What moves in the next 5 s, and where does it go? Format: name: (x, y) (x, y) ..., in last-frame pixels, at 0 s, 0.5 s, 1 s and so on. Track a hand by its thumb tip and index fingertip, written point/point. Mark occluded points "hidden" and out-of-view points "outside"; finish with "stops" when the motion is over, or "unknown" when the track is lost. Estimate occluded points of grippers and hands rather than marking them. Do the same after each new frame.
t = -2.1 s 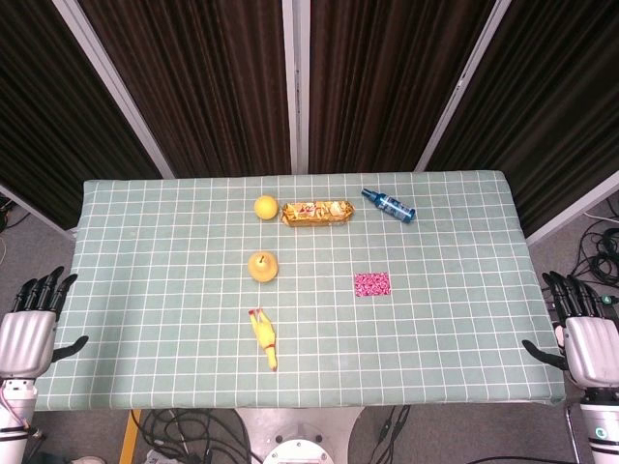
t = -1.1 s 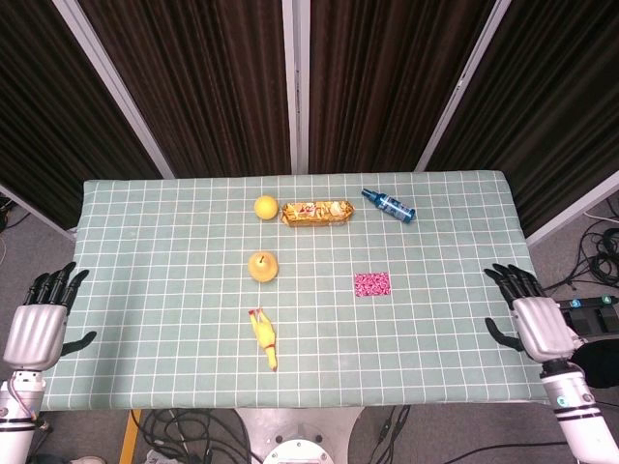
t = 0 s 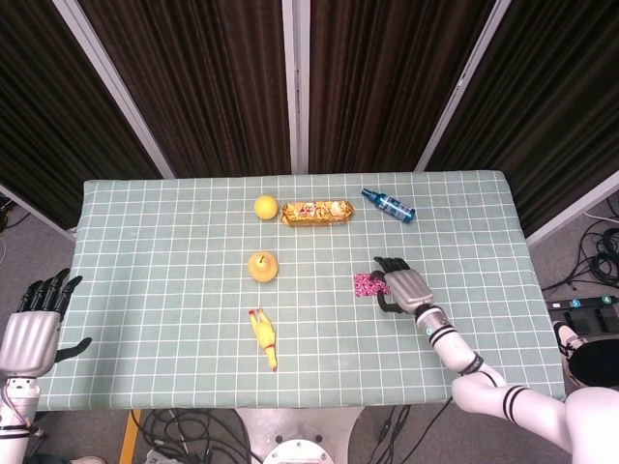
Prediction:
pink patterned playing card: (372, 284) (373, 292) (374, 305) (374, 308) (374, 310) (374, 316) stops
pink patterned playing card: hidden hidden (372, 285) (372, 285) (372, 287) (372, 289) (375, 289) (384, 287) (410, 288) (410, 288) hidden
right robot hand: (380, 292)/(371, 278) (381, 302)/(372, 289) (386, 315)/(375, 302) (387, 313)/(376, 300) (383, 316)/(372, 304) (383, 316)/(372, 303) (380, 303)/(371, 290) (393, 302)/(384, 288) (404, 300)/(396, 284) (388, 302)/(378, 273) (379, 299)/(372, 273)

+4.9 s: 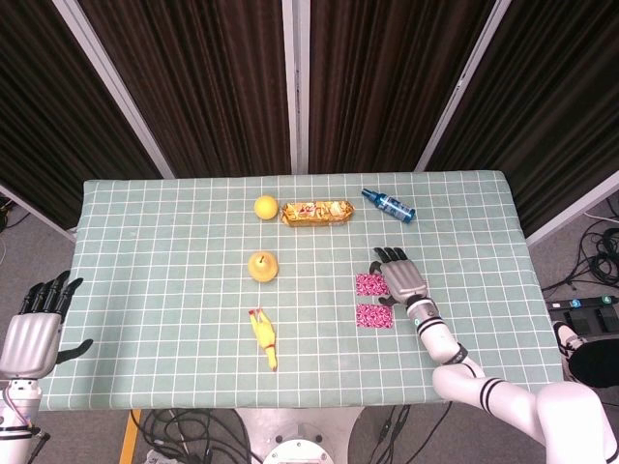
pink patterned playing card: (372, 284) (372, 284) (372, 282) (373, 287) (378, 297) (377, 313) stops
right robot hand: (379, 300)/(371, 273) (378, 297)/(372, 274) (379, 295)/(372, 271) (380, 299)/(373, 274) (385, 309)/(379, 284) (383, 325)/(378, 299) (382, 329)/(377, 303) (382, 331)/(376, 302) (407, 303)/(404, 273) (412, 304)/(410, 276) (411, 301)/(410, 276)

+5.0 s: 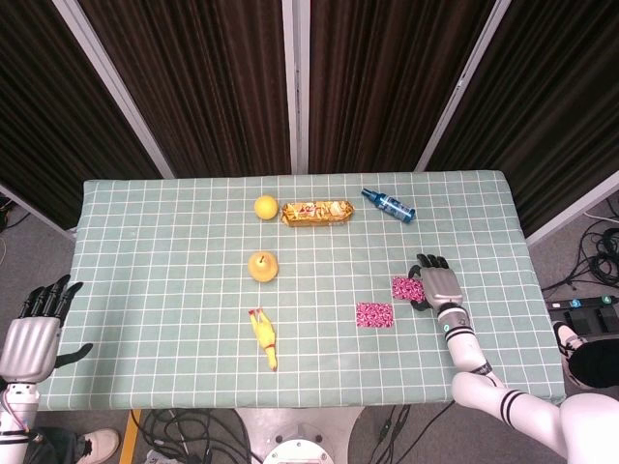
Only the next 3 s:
pink patterned playing card: (410, 288) (409, 290) (397, 295) (376, 314) stops
right robot hand: (411, 301)/(410, 276) (411, 302)/(410, 278) (400, 307)/(398, 282) (380, 326)/(375, 302) (381, 327)/(376, 301) (392, 322)/(386, 291) (420, 302)/(415, 269)

